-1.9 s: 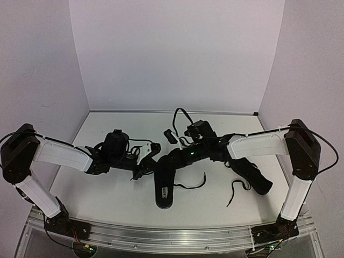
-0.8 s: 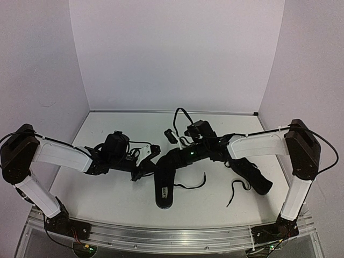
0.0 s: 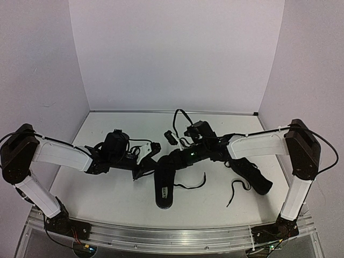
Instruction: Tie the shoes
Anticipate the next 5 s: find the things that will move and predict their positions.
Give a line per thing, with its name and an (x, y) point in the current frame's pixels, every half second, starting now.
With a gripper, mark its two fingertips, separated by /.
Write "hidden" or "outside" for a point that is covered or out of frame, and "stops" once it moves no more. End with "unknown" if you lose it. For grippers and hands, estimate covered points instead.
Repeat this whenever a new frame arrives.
black shoelace: (170, 180) (170, 180) (172, 181) (172, 181) (172, 181) (172, 182) (172, 176) (164, 160) (158, 169) (159, 174) (159, 175)
left gripper: (160, 167)/(160, 165) (158, 171)/(160, 161) (166, 176)/(166, 174) (166, 175)/(166, 173) (167, 173)/(167, 171) (167, 173)/(167, 171) (164, 177)/(164, 175) (165, 179)/(165, 178) stops
right gripper: (159, 167)/(160, 169) (160, 167)/(160, 169) (163, 161)/(166, 168) (170, 165)/(173, 171) (192, 176)/(202, 181) (196, 183)/(199, 185) (189, 161)/(191, 163) (161, 125)/(163, 128) (141, 137)/(144, 140) (159, 144)/(162, 147) (156, 169)/(159, 175)

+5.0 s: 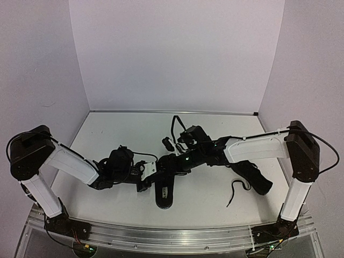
black shoelace: (159, 175) (159, 175) (159, 175) (159, 175) (159, 175) (158, 176) (157, 175) (157, 175) (156, 175) (155, 175) (154, 180)
left gripper: (164, 181)/(164, 179) (164, 181)/(164, 179) (160, 178)/(160, 174) (154, 172)/(154, 169) (148, 170)/(149, 168) (139, 169)/(141, 167) (138, 164)/(143, 162) (143, 171)/(145, 169) (139, 169)/(141, 168) (132, 168)/(133, 166) (135, 184)/(137, 182)

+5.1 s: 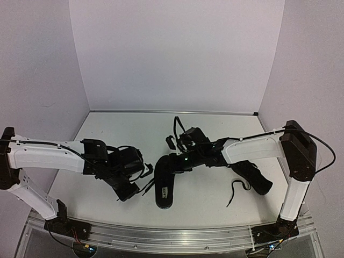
black shoelace: (153, 182) (160, 184) (164, 184) stops
left gripper: (138, 191)/(139, 189) (170, 208)/(171, 206) (185, 201)/(188, 199) (192, 192)/(196, 190) (165, 177)/(166, 175) (143, 167)/(144, 165) (148, 176)/(148, 174) (150, 178)/(151, 176) (150, 177)/(150, 175) (149, 176)/(150, 174) (149, 175)/(149, 172)
right gripper: (160, 169)/(162, 174) (160, 167)/(162, 172) (159, 166)/(162, 171) (157, 165)/(160, 170) (150, 170)/(153, 175) (146, 168)/(149, 173) (156, 160)/(159, 163) (160, 171)/(163, 174) (161, 174)/(164, 176) (162, 176)/(165, 178) (164, 178)/(166, 180)

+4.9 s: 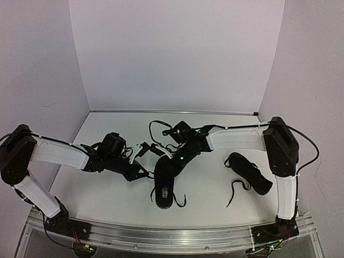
right gripper: (163, 178)/(166, 180) (165, 177)/(167, 179) (168, 175)/(169, 177) (170, 171)/(172, 172) (169, 171)/(171, 172) (169, 171)/(171, 173) (169, 171)/(171, 173) (172, 171)/(173, 173) stops

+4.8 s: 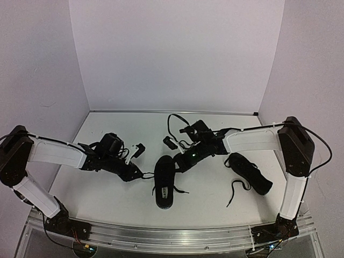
left gripper: (143, 176)/(143, 174) (150, 179)/(150, 177) (156, 181)/(156, 179) (162, 183)/(162, 181) (163, 183)/(163, 181) (164, 182)/(164, 180) (164, 181)/(164, 179) (164, 180)/(164, 178) stops

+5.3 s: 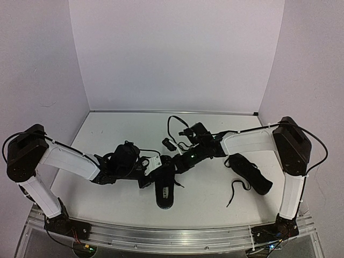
left gripper: (166, 176)/(166, 174) (166, 177)/(166, 174) (167, 178)/(167, 173) (167, 178)/(167, 171) (167, 178)/(167, 171) (167, 178)/(167, 171) (167, 178)/(167, 171) (167, 177)/(167, 173) (165, 178)/(165, 175) (163, 179)/(163, 177) (159, 184)/(159, 182)
right gripper: (171, 172)/(173, 174) (171, 172)/(172, 173) (170, 171)/(172, 174) (170, 169)/(173, 173) (171, 163)/(174, 167) (172, 168)/(175, 172) (171, 169)/(174, 174) (170, 170)/(173, 175) stops

